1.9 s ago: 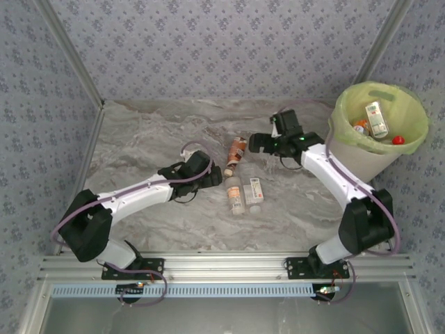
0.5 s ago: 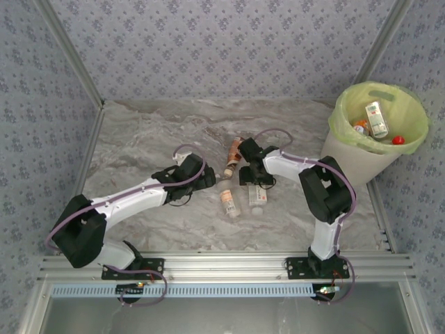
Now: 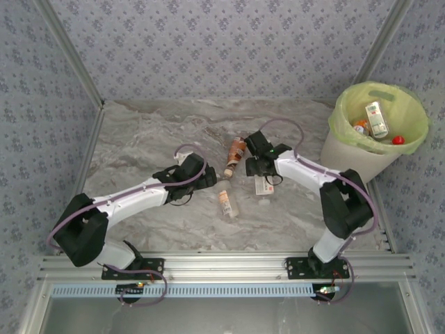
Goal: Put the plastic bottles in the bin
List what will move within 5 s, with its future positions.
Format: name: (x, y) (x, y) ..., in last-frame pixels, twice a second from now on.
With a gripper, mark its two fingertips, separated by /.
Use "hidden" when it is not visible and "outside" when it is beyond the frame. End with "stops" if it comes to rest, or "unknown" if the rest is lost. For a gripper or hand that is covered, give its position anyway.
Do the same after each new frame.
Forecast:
clear square bottle with white label: (263, 180) hidden hidden hidden hidden hidden hidden (370, 123) stops
robot's left gripper: (186, 180)/(209, 175) (188, 180)/(211, 174) (188, 180)/(211, 174) (187, 180)/(211, 174) (188, 180)/(211, 174) (187, 181)/(210, 175) (188, 181)/(211, 175) (191, 179)/(214, 174) (177, 180)/(199, 171) (172, 182)/(194, 173) (171, 183)/(194, 174)
robot's right gripper: (253, 169)/(268, 168) (263, 146)/(280, 145) (299, 110)/(319, 108) (358, 66)/(382, 67) (366, 72)/(391, 74) (365, 79)/(398, 86) (353, 82)/(385, 92) (302, 101)/(330, 108) (248, 128)/(272, 132) (219, 141)/(242, 145) (227, 149)/(247, 154)

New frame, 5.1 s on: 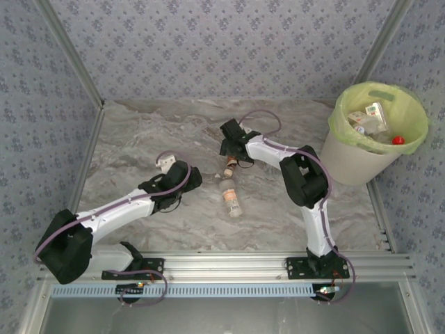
brown coffee bottle: (236, 155) (235, 154) (245, 143) (286, 120) (357, 104) (364, 102) stops
clear bottle with orange label: (231, 197) (231, 197) (231, 197) (231, 197) (231, 197) (231, 197) (231, 197) (231, 197) (235, 186) (241, 168) (273, 129)
robot's left gripper: (171, 183)/(194, 174) (171, 184)/(194, 175) (174, 182)/(197, 174) (189, 173)/(211, 171) (194, 171)/(215, 170) (191, 172)/(212, 170) (170, 175)/(193, 168) (158, 179)/(181, 169) stops
robot's right gripper: (228, 150)/(246, 154) (231, 149)/(243, 152) (241, 134)/(253, 138) (282, 111)/(296, 116) (357, 95)/(371, 104) (370, 94)/(393, 112) (289, 124)/(317, 128) (226, 185)/(250, 179) (223, 198)/(239, 193) (233, 167)/(247, 164) (266, 125)/(282, 124)

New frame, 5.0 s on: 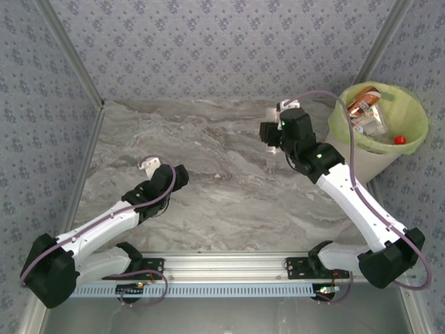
clear bottle with orange label: (273, 129) (322, 96) (379, 79) hidden hidden (391, 119) stops
robot's left gripper: (157, 180)/(179, 169) (157, 180)/(179, 169) (157, 180)/(179, 169) (158, 180)/(180, 169) (158, 180)/(180, 169) (135, 172)/(158, 160) (99, 174)/(121, 158) (115, 172)/(139, 165) (120, 163)/(144, 159) stops
robot's right gripper: (266, 125)/(281, 125) (317, 91)/(334, 95) (374, 74)/(391, 82) (380, 88)/(403, 99) (389, 98)/(413, 116) (356, 102)/(385, 117) (302, 128)/(329, 130) (288, 161)/(312, 161) (291, 163)/(316, 163) (297, 162)/(322, 163) (297, 156)/(321, 157)

